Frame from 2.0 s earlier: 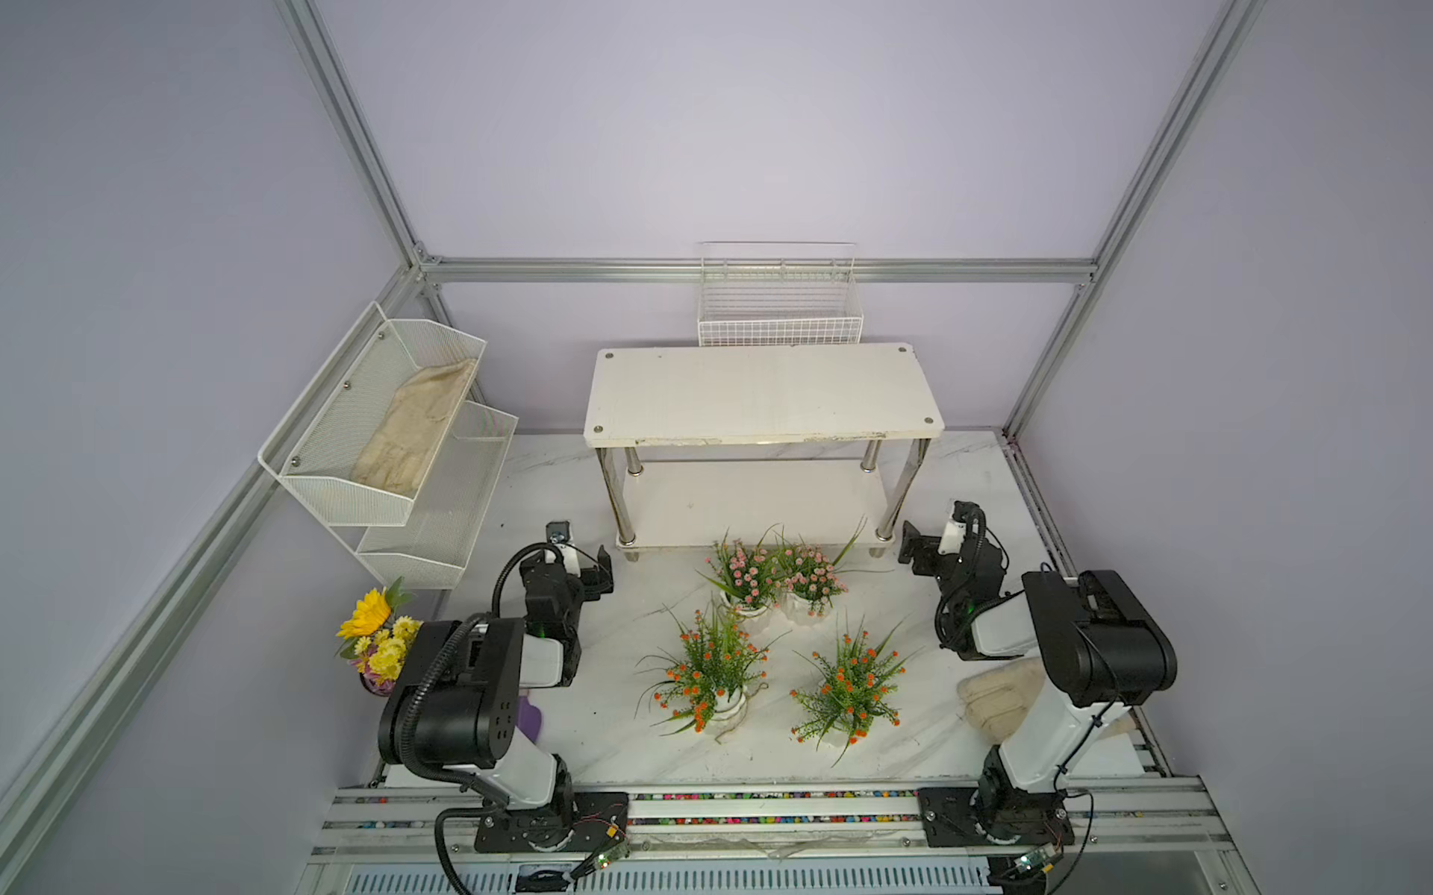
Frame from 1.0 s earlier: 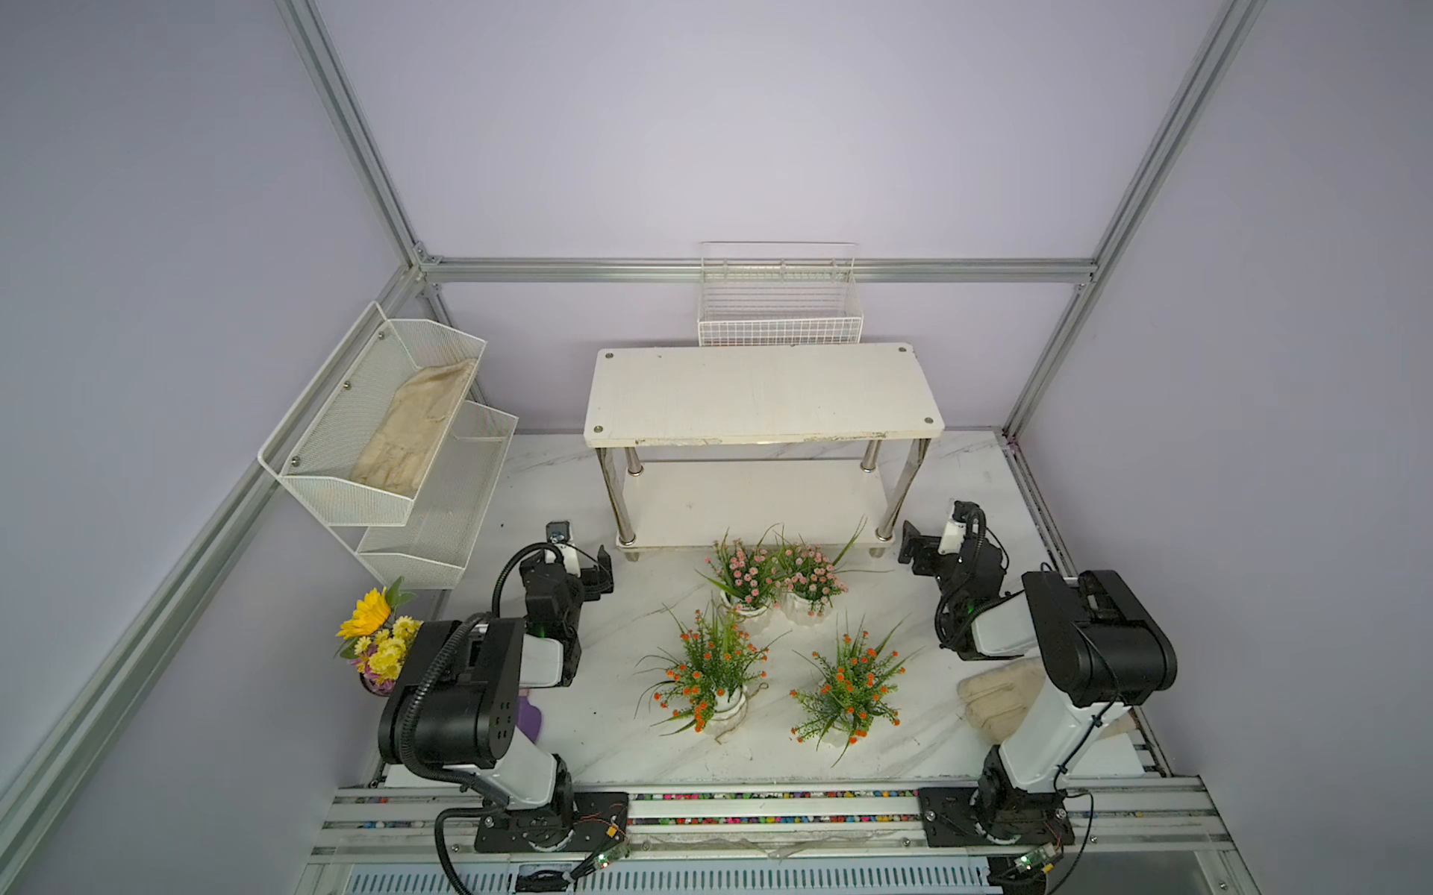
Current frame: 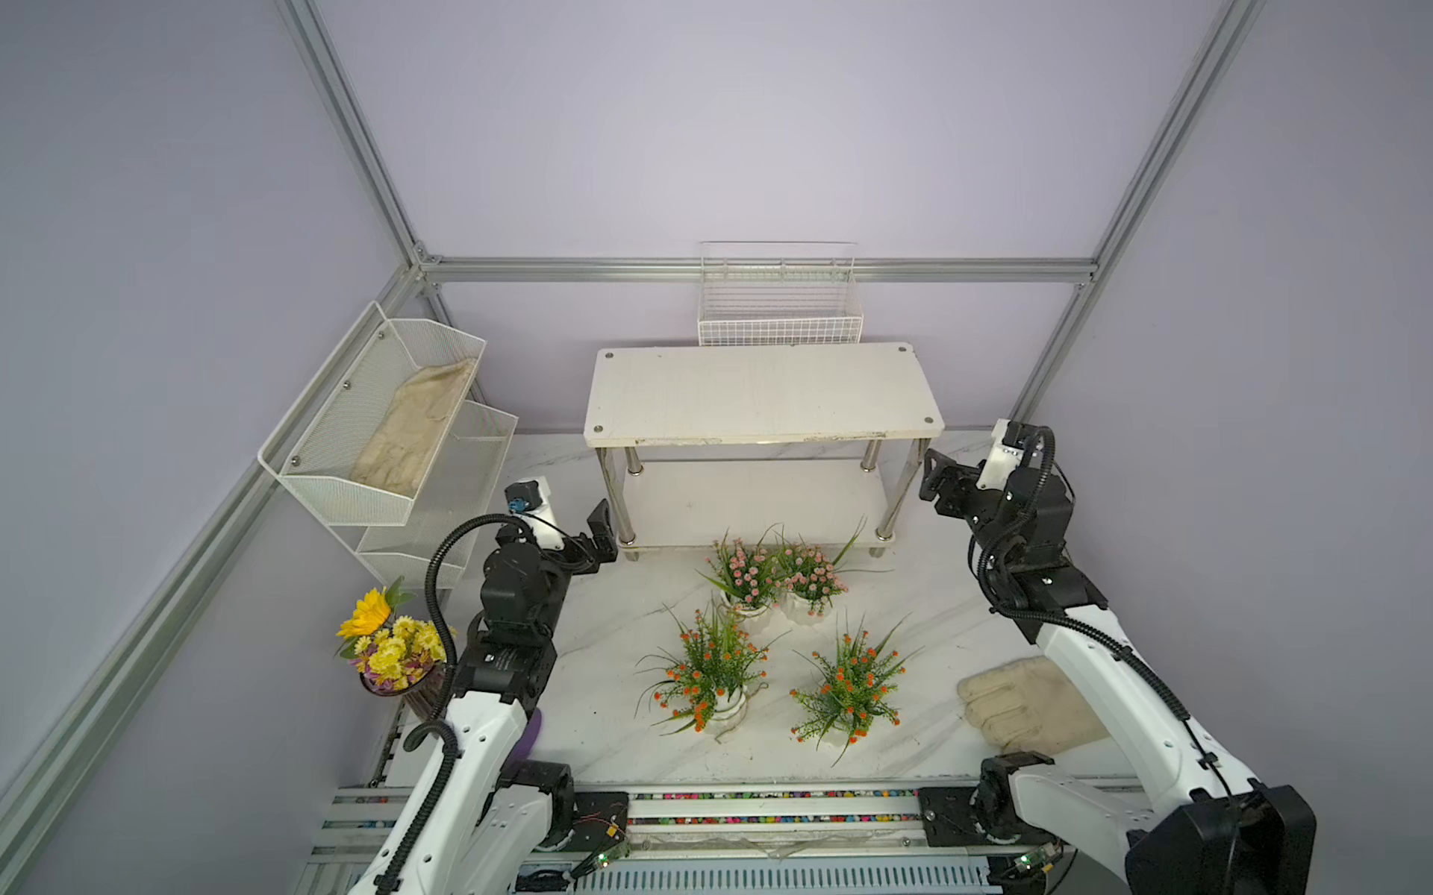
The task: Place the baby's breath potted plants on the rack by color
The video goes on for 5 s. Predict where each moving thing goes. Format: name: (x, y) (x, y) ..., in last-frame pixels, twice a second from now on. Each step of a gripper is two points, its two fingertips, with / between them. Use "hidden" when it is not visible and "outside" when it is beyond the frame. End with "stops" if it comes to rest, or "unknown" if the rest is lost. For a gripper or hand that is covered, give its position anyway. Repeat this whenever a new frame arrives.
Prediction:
orange-flowered plant in white pot: (714, 676) (714, 676) (714, 676) (714, 676) (714, 676) (712, 676) (709, 677) (707, 679) (706, 679) (707, 673) (711, 619)
robot's left gripper: (541, 509)/(604, 503) (581, 544)/(639, 539) (573, 572)/(632, 562) (566, 579)/(627, 567) stops
robot's right gripper: (927, 453)/(978, 463) (859, 510)/(898, 510) (759, 622)/(788, 609) (746, 710)/(769, 694) (738, 708)/(757, 698) (737, 697)/(753, 690) (739, 686)/(755, 680) (737, 678)/(751, 673) (734, 678)/(741, 675) (738, 673)/(743, 671) (738, 622)/(744, 620)

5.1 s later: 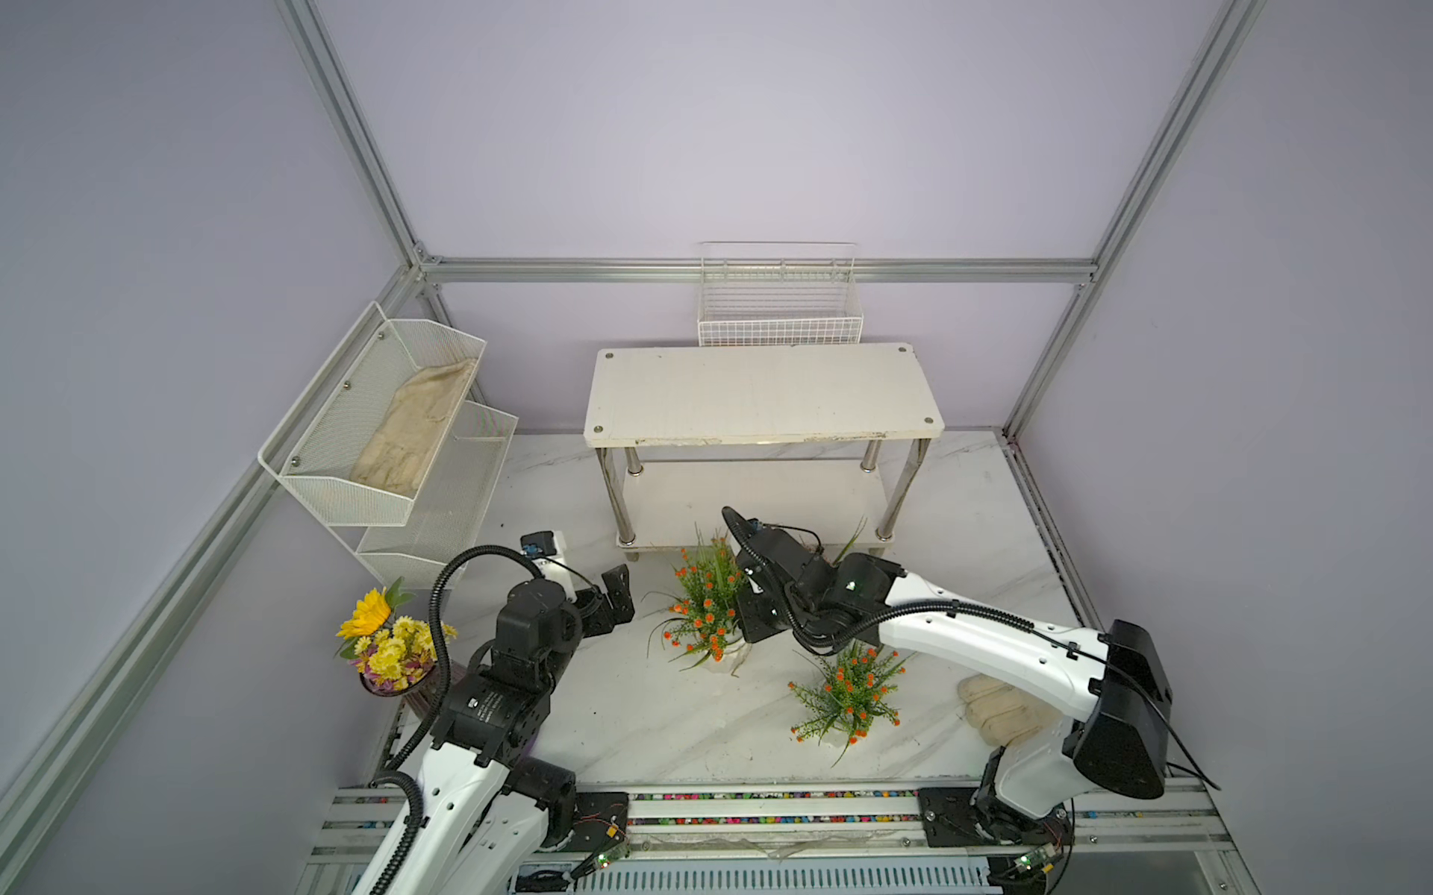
orange-flowered plant in white pot: (712, 606) (727, 539) (746, 475) (786, 427) (831, 392) (860, 361) (868, 346) (865, 351) stops
robot's left gripper: (565, 581)/(626, 569) (581, 583)/(640, 573) (627, 565)/(681, 570) (668, 541)/(720, 561) stops
robot's right gripper: (739, 610)/(744, 608) (751, 535)/(757, 533) (770, 484)/(775, 483) (811, 436)/(817, 436) (853, 404)/(858, 405) (880, 373)/(885, 373) (890, 359)/(895, 360) (890, 364)/(896, 365) (886, 349)/(900, 352) (886, 354)/(909, 360) (935, 347)/(971, 355)

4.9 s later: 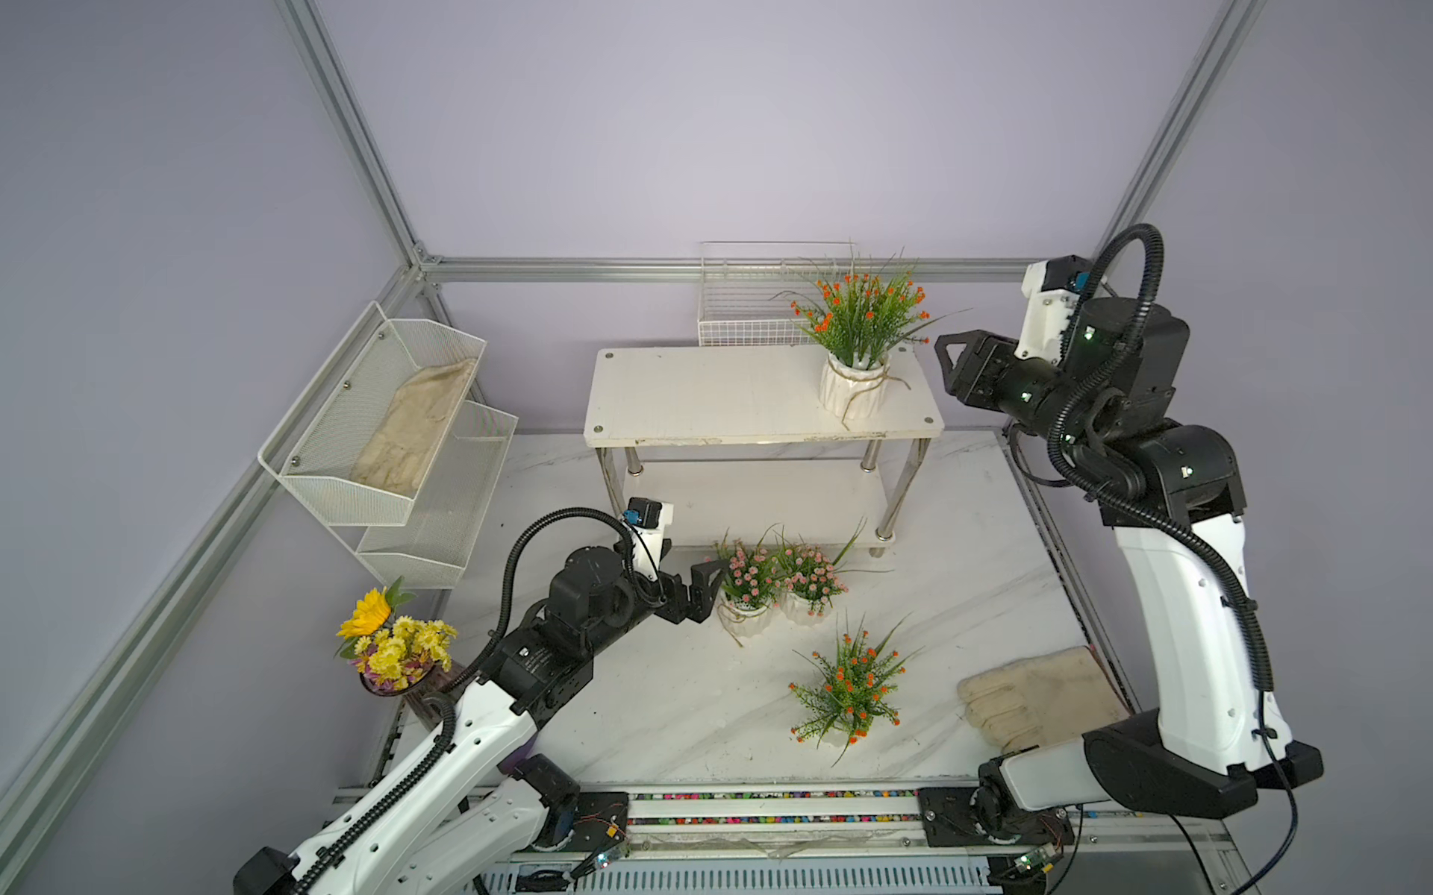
orange-flowered plant in white pot: (849, 689) (849, 689) (849, 689) (849, 689) (849, 689) (846, 690) (838, 691) (826, 676) (816, 648) (805, 630) (799, 624)
robot's left gripper: (673, 543)/(727, 563) (677, 544)/(730, 569) (691, 563)/(741, 594) (711, 596)/(757, 634) (718, 628)/(760, 669) (735, 656)/(774, 703) (724, 642)/(766, 687) (710, 643)/(753, 688) (709, 644)/(753, 690) (727, 645)/(766, 698) (774, 620)/(810, 678)
robot's right gripper: (936, 341)/(971, 349) (919, 410)/(956, 418) (923, 504)/(952, 512) (930, 587)/(954, 595) (918, 654)/(929, 659) (892, 682)/(904, 686) (854, 690)/(866, 692) (850, 678)/(858, 680) (844, 653)/(849, 654) (825, 629)/(831, 629) (820, 631)/(825, 631)

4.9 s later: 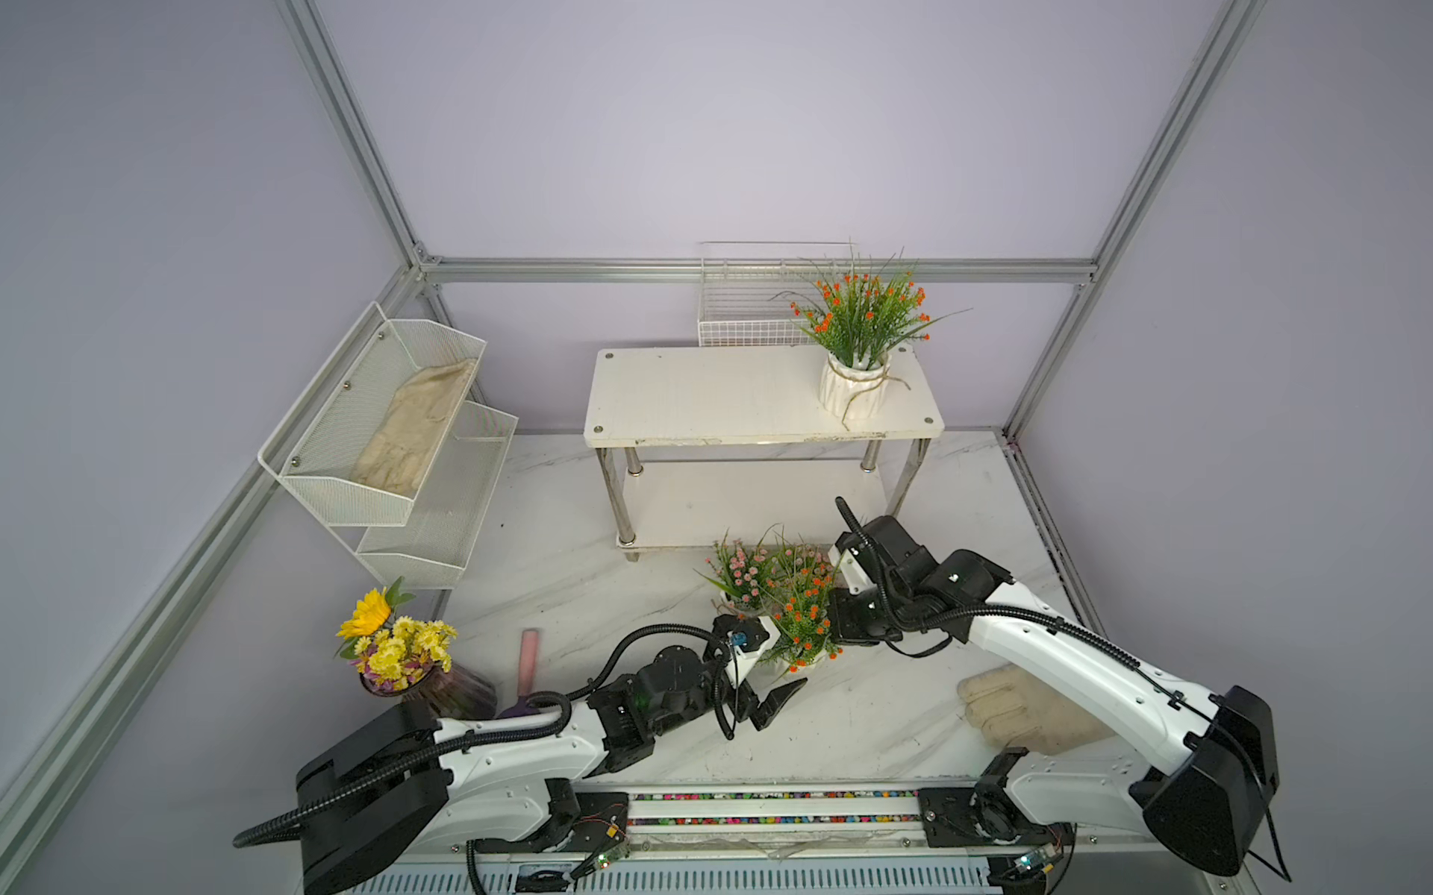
orange-flowered plant in white pot: (799, 624) (799, 624) (799, 626) (799, 626) (801, 632) (798, 637) (795, 640) (793, 621) (786, 588) (769, 535) (740, 463)
robot's left gripper: (767, 623)/(804, 680) (780, 615)/(816, 673) (784, 614)/(821, 670) (788, 616)/(819, 664) (787, 619)/(819, 666) (787, 626)/(818, 671) (782, 632)/(813, 677) (779, 615)/(812, 661) (763, 584)/(804, 626) (734, 531)/(783, 565) (705, 461)/(760, 490)
robot's right gripper: (820, 631)/(825, 631) (819, 633)/(824, 633) (818, 635)/(823, 635) (818, 634)/(823, 634) (819, 638)/(824, 638) (816, 633)/(829, 635) (819, 605)/(834, 607) (854, 582)/(870, 585) (870, 576)/(887, 579) stops

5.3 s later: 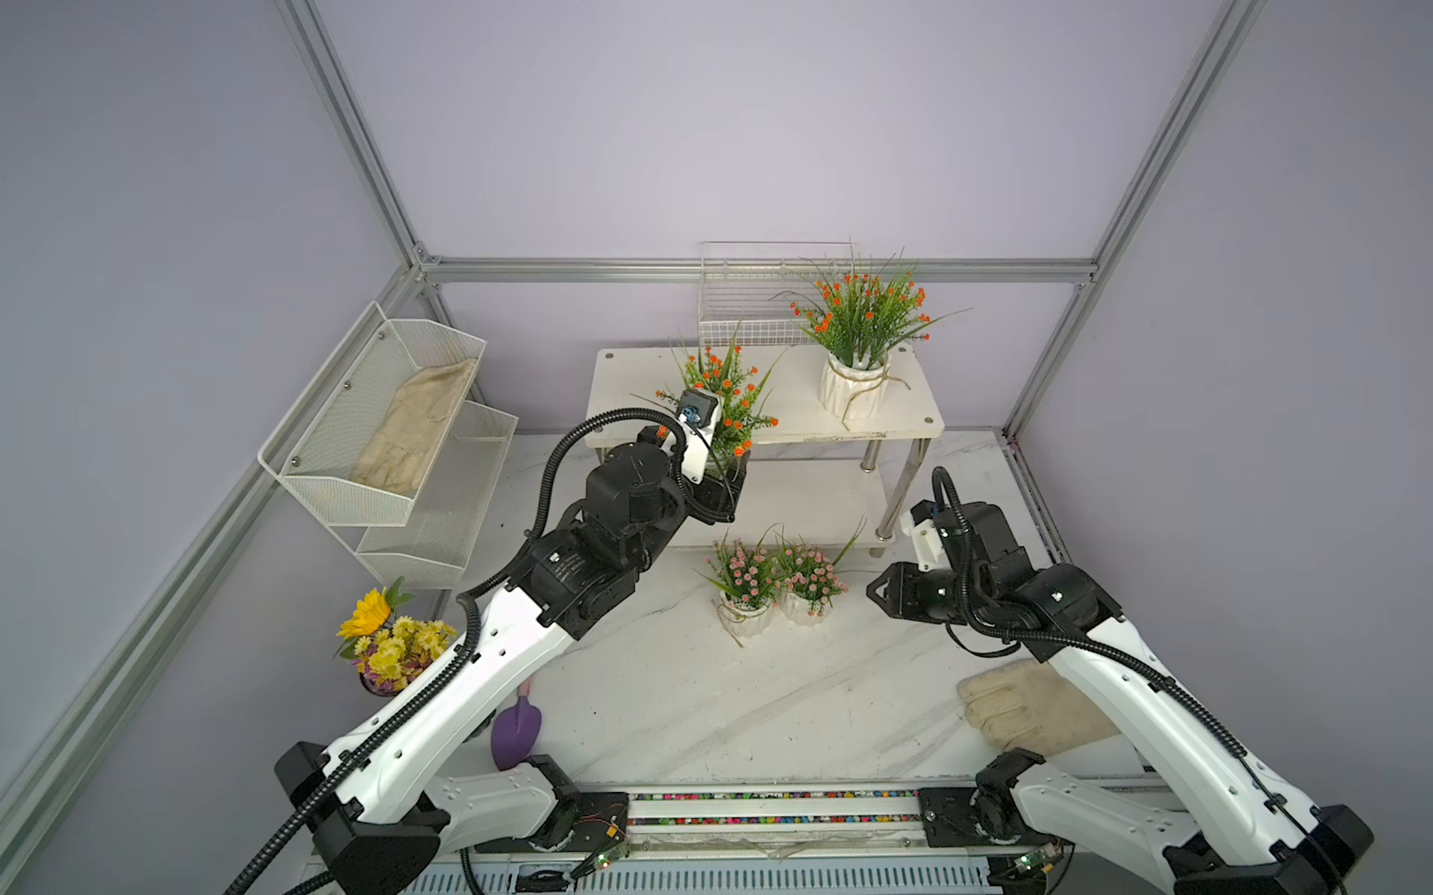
orange-flowered plant in white pot: (721, 421) (703, 366) (692, 332) stops
robot's left gripper: (688, 426)/(746, 453) (665, 370)/(725, 392) (657, 339)/(713, 356) (668, 341)/(721, 356) (667, 342)/(720, 357) (664, 326)/(728, 344) (638, 369)/(706, 386) (624, 477)/(687, 494) (669, 578)/(722, 596) (652, 597)/(706, 608) (642, 598)/(698, 608)
robot's right gripper: (867, 591)/(884, 593) (864, 594)/(882, 596) (864, 594)/(881, 597) (867, 595)/(884, 598) (867, 596)/(885, 599) (867, 595)/(885, 599) (865, 595)/(884, 598) (859, 605)/(877, 607) (823, 630)/(835, 630) (775, 623)/(784, 622) (765, 601)/(777, 601)

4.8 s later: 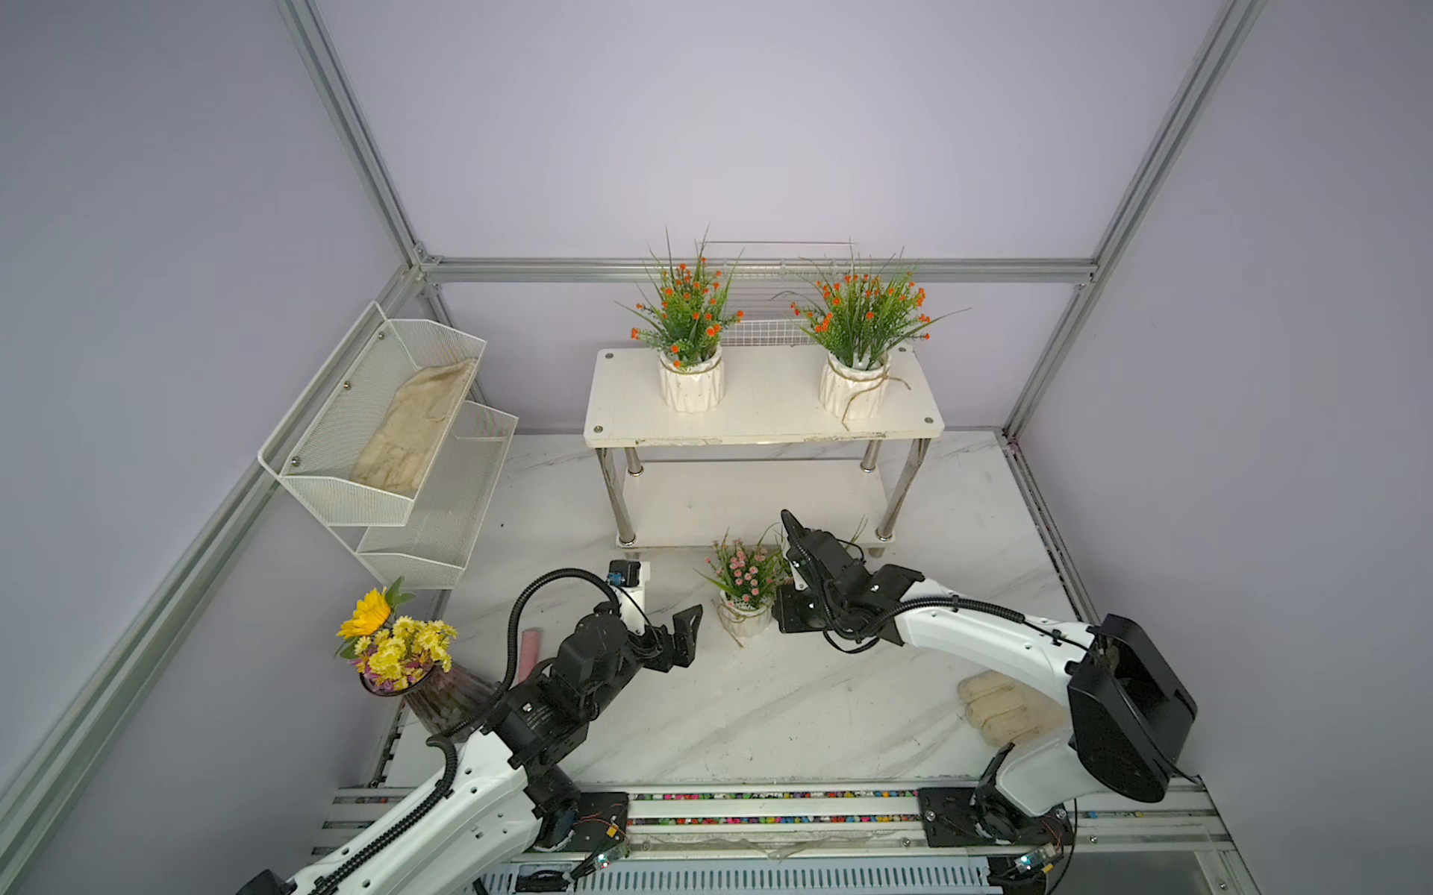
robot's left gripper: (646, 599)/(700, 608) (642, 600)/(697, 609) (639, 601)/(695, 611) (639, 605)/(695, 615) (646, 612)/(700, 624) (686, 614)/(735, 638) (711, 609)/(757, 640) (723, 601)/(768, 635) (729, 594)/(772, 629) stops
robot's right gripper: (772, 612)/(781, 611) (762, 597)/(773, 596) (757, 593)/(768, 593) (751, 585)/(757, 585) (767, 591)/(773, 590) (764, 585)/(769, 584) (763, 589)/(767, 589) (766, 595)/(770, 595) stops

